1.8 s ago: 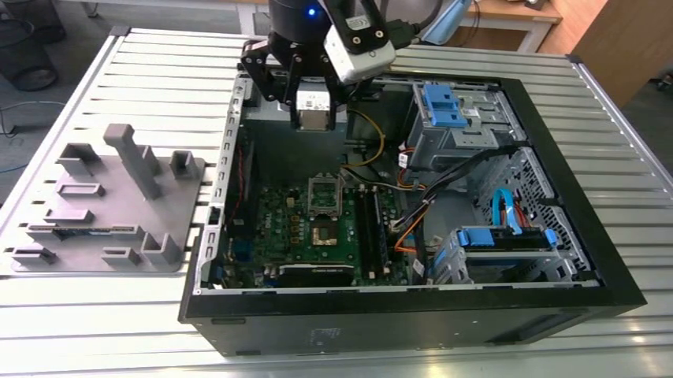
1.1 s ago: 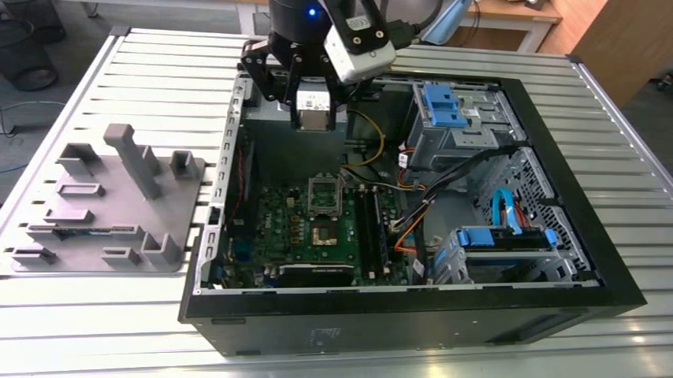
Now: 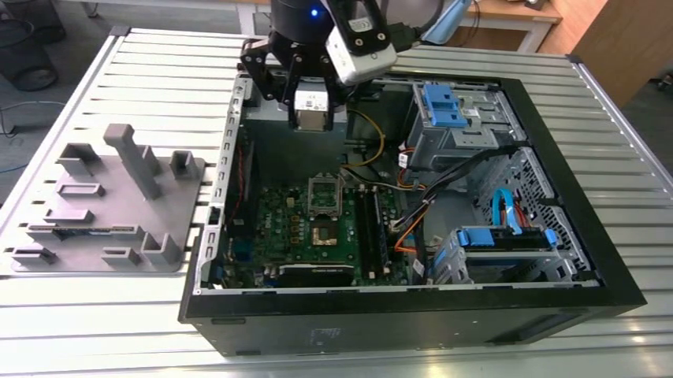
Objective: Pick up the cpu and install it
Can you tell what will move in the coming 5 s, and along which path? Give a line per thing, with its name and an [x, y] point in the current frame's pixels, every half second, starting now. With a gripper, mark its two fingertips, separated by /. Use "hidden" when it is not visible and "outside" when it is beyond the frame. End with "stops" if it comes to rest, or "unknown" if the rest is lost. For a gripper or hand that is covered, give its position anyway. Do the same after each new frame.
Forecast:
square silver CPU chip: [311, 121] [316, 121] [319, 122] [320, 125] [320, 129] [319, 134] [319, 140] [320, 146] [320, 150] [320, 153] [321, 156]
gripper: [329, 135]/[297, 135] [334, 135]/[302, 136] [337, 136]/[305, 136] [338, 139]/[306, 139] [338, 143]/[306, 144] [338, 148]/[307, 148] [339, 154]/[307, 154] [339, 159]/[307, 160] [339, 164]/[308, 165] [340, 167]/[308, 168] [341, 170]/[310, 170]

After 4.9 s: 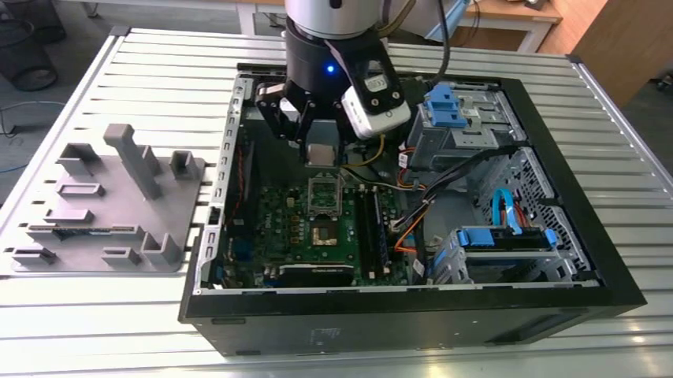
square silver CPU chip: [321, 155] [323, 156] [325, 158] [325, 161] [325, 163] [325, 164] [324, 166] [324, 166] [324, 166] [324, 169] [324, 172]
gripper: [340, 169]/[309, 170] [343, 170]/[312, 170] [345, 172]/[314, 172] [345, 177]/[314, 178] [345, 179]/[314, 180] [345, 179]/[314, 180] [345, 179]/[314, 180] [345, 181]/[314, 181] [345, 181]/[314, 182] [345, 184]/[314, 184] [345, 187]/[314, 188]

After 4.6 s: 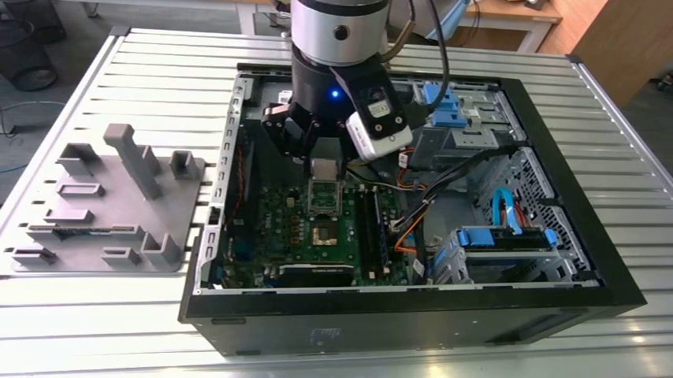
square silver CPU chip: [324, 169] [324, 173] [324, 178] [323, 183] [323, 190] [323, 197] [323, 203] stops
gripper: [345, 184]/[314, 185] [345, 188]/[314, 189] [345, 192]/[314, 193] [345, 198]/[315, 199] [345, 206]/[315, 207] [345, 213]/[315, 214] [344, 219]/[315, 220] stops

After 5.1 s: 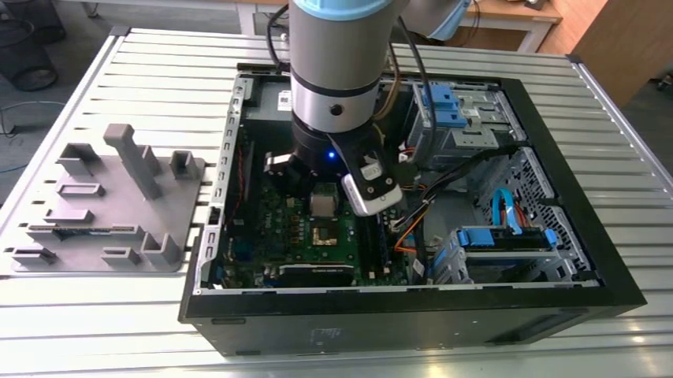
square silver CPU chip: [323, 206] [322, 209] [322, 211] [322, 212] [322, 213] [322, 214] [322, 214] [322, 216] [322, 218] stops
gripper: [344, 223]/[315, 223] [344, 225]/[315, 226] [344, 228]/[316, 229] [344, 229]/[316, 230] [344, 230]/[316, 231] [344, 231]/[316, 232] [344, 231]/[316, 232] [344, 231]/[316, 232] [344, 233]/[316, 234] [344, 238]/[316, 239] [344, 241]/[317, 242]

